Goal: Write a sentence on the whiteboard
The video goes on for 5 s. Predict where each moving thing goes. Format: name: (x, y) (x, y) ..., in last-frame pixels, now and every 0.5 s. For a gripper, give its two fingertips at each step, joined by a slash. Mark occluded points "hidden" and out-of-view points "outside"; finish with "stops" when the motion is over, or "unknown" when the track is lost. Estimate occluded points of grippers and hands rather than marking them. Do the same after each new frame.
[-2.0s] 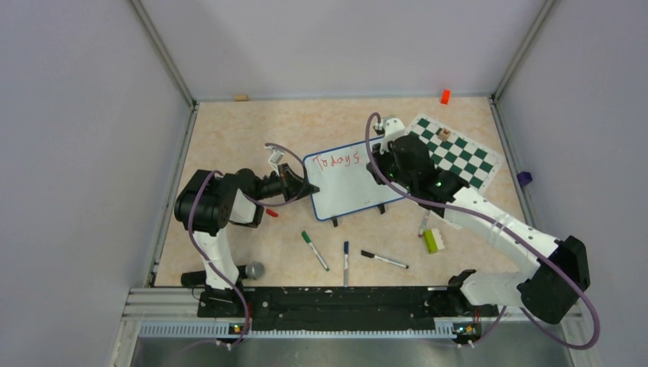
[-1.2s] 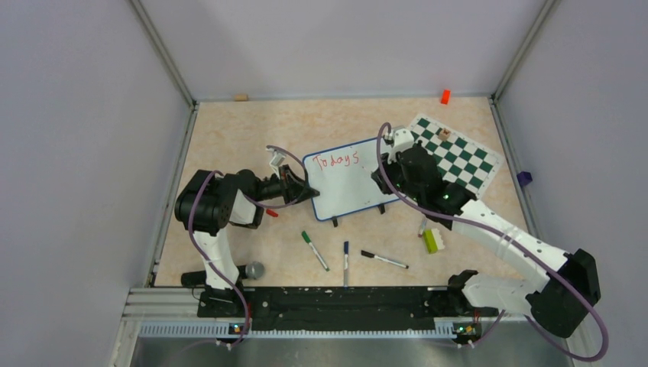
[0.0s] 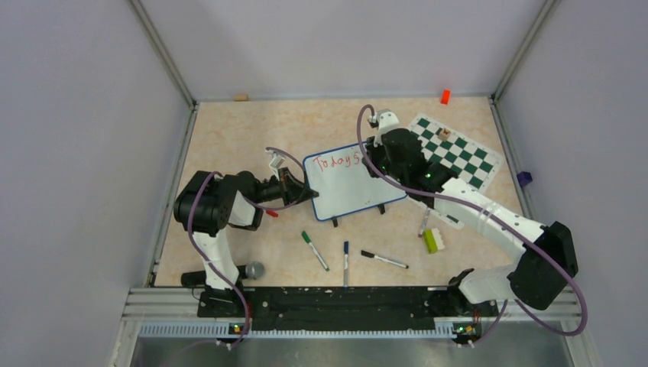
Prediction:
red marker: (369, 152) (366, 150) (364, 149) (364, 149) (365, 149) (366, 151) (365, 156) (363, 165) (353, 177) (337, 179) (332, 175)
robot's right gripper: (365, 159)/(367, 158) (362, 155)/(364, 154) (361, 154)/(363, 154) (362, 154)/(364, 154) (362, 155)/(364, 154) (363, 159)/(365, 158) (363, 159)/(365, 158) (369, 153)/(371, 152) (349, 186)/(351, 185) (341, 187)/(343, 186) (336, 183)/(338, 182)

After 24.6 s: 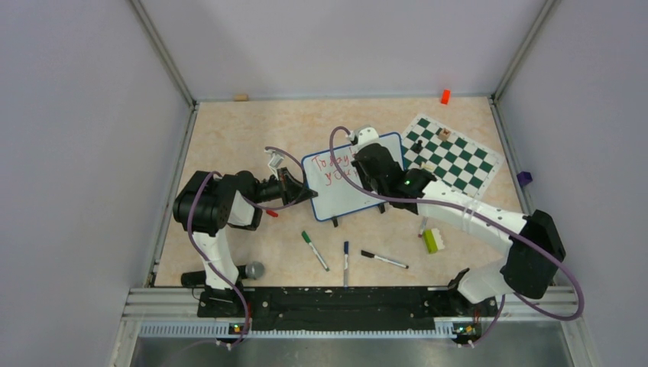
red marker: (355, 163) (359, 172) (359, 184) (358, 185) (356, 185) (354, 185) stops
robot's right gripper: (365, 172)/(367, 171) (372, 171)/(373, 171) (364, 196)/(366, 195) (363, 192)/(364, 191) (362, 193)/(363, 192) (361, 193)/(363, 193) (358, 193)/(360, 193) (358, 195)/(359, 195) (361, 196)/(363, 195) (358, 186)/(360, 186) (358, 188)/(360, 187)

